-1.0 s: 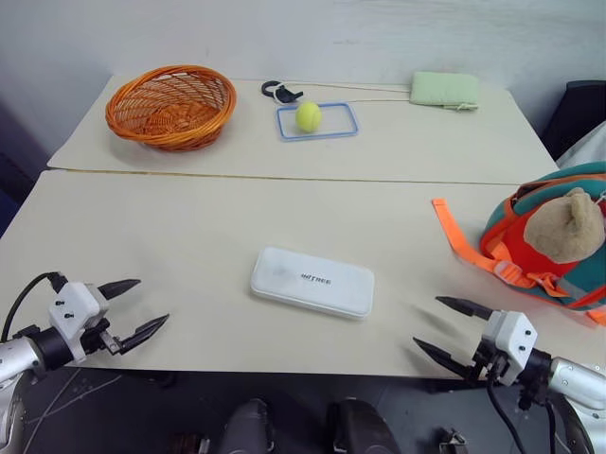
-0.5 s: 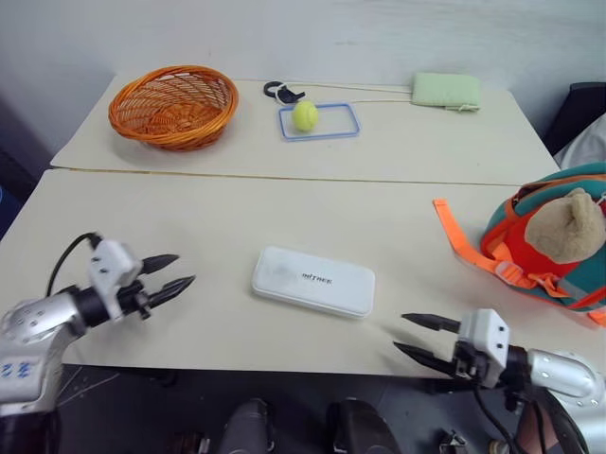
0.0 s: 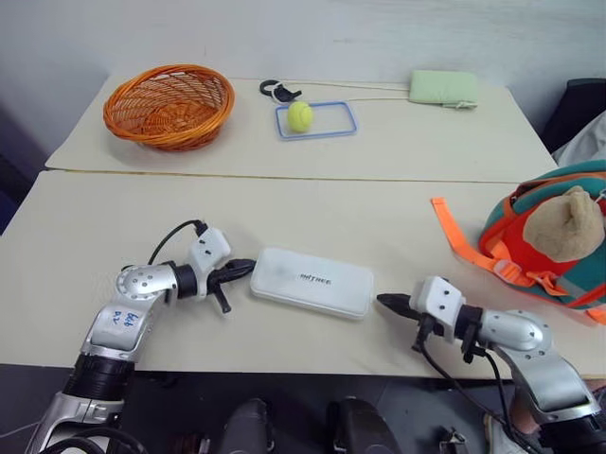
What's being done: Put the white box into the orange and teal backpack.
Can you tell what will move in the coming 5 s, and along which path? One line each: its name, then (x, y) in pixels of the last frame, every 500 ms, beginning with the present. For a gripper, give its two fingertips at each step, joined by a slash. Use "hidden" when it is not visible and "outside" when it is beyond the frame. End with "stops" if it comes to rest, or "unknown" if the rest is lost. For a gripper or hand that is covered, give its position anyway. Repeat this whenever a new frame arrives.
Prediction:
white box: (312, 282) (321, 288) (324, 288) (326, 288) (322, 287) (324, 277) (326, 254) (288, 234) (249, 213) (210, 215) (224, 191)
orange and teal backpack: (561, 238) (561, 238) (564, 241) (569, 245) (569, 245) (569, 245) (569, 245) (531, 236) (493, 227) (434, 214) (425, 218)
beige plush keychain: (565, 227) (565, 227) (570, 230) (577, 234) (576, 233) (573, 231) (572, 231) (500, 217) (429, 203) (333, 195) (358, 224)
left gripper: (256, 262)/(256, 266) (260, 279)/(260, 283) (237, 284)/(236, 294) (262, 272)/(249, 285) (293, 271)/(281, 282) (307, 275)/(297, 276) (304, 264)/(297, 257) (270, 244)/(265, 240) (237, 225)/(232, 223) (204, 224)/(199, 224) (215, 206)/(210, 204)
right gripper: (377, 296)/(376, 298) (382, 290)/(382, 294) (387, 295)/(387, 298) (387, 297)/(387, 300) (383, 294)/(383, 298) (432, 313)/(418, 320) (554, 356)/(506, 369) (481, 318)/(448, 329) (407, 281)/(390, 288) (327, 264)/(322, 268) (386, 282)/(381, 285)

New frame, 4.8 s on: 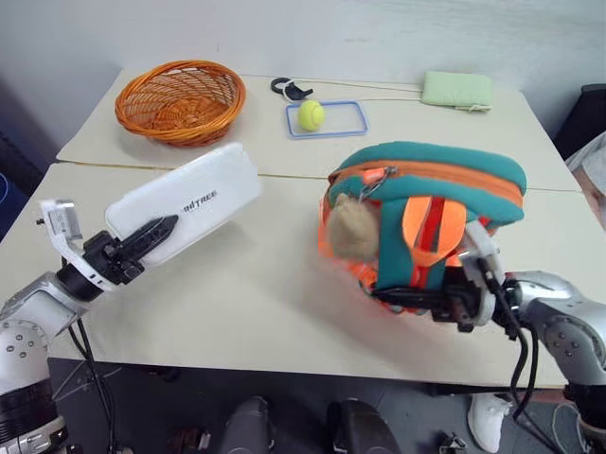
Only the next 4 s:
white box: (184, 204) (284, 170) (343, 196) hidden hidden hidden hidden hidden hidden
orange and teal backpack: (423, 223) (427, 210) (442, 217) (434, 212) (425, 208) (428, 206) (423, 203) stops
beige plush keychain: (353, 229) (366, 217) (379, 228) (366, 220) (354, 213) (366, 208) (338, 162) (307, 170) (300, 211)
left gripper: (179, 217)/(175, 218) (269, 190)/(261, 184) (315, 211)/(312, 192) (313, 205)/(311, 175) (312, 200)/(310, 158) (341, 230)/(336, 187) (332, 182)/(324, 156) (301, 180)/(295, 169) (294, 222)/(284, 209)
right gripper: (375, 290)/(370, 294) (401, 270)/(398, 272) (397, 271)/(392, 275) (388, 266)/(384, 270) (380, 261)/(375, 264) (379, 257)/(375, 260) (377, 257)/(373, 260) (378, 259)/(374, 262) (404, 252)/(386, 260)

